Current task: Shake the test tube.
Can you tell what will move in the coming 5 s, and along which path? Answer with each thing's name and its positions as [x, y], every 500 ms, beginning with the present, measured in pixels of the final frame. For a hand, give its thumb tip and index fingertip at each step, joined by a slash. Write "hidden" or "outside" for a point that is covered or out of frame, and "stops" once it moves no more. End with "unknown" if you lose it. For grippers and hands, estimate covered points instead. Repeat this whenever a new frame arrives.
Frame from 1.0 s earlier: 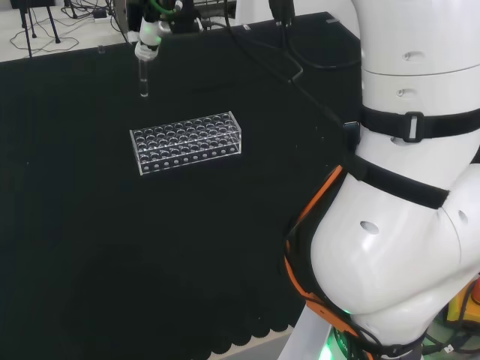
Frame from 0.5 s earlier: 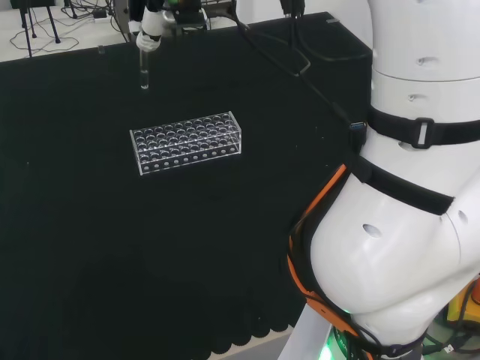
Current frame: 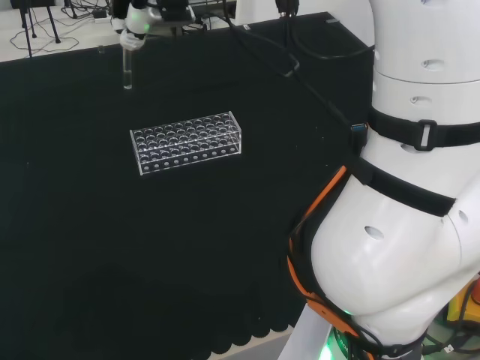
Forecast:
clear test tube: [127, 66] [103, 70] [147, 66] [203, 55] [221, 52] [185, 59] [138, 69] [122, 76] [155, 73] [193, 65] [209, 61]
robot hand: [131, 46]/[127, 41] [107, 49]/[103, 44] [148, 46]/[144, 41] [204, 37]/[201, 32] [222, 35]/[219, 30] [185, 41]/[182, 35] [139, 50]/[136, 44] [123, 57]/[120, 51] [155, 53]/[152, 47] [192, 46]/[189, 41] [209, 43]/[205, 37]

